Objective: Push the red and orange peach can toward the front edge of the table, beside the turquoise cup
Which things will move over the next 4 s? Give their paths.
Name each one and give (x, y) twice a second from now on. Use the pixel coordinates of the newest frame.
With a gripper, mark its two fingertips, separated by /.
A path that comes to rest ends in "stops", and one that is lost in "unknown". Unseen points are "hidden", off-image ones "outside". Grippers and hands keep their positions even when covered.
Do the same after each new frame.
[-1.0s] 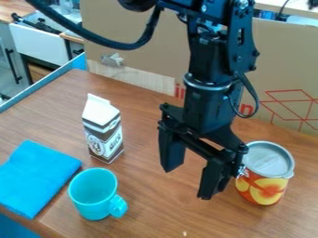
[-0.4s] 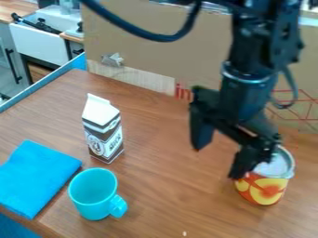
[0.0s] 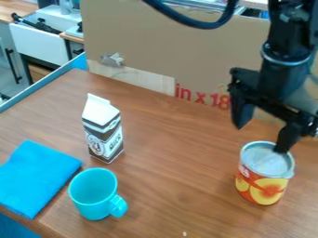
red and orange peach can: (264, 173) (264, 173) (262, 177) (254, 184) (247, 192) (230, 210) (213, 228) stops
black robot gripper: (239, 127)/(280, 151) (258, 126)/(297, 145) (263, 134)/(302, 151) (248, 156)/(287, 173) (233, 177)/(272, 195) (215, 190)/(258, 208) (198, 202)/(244, 221) (186, 155)/(229, 174) (131, 133)/(162, 159)

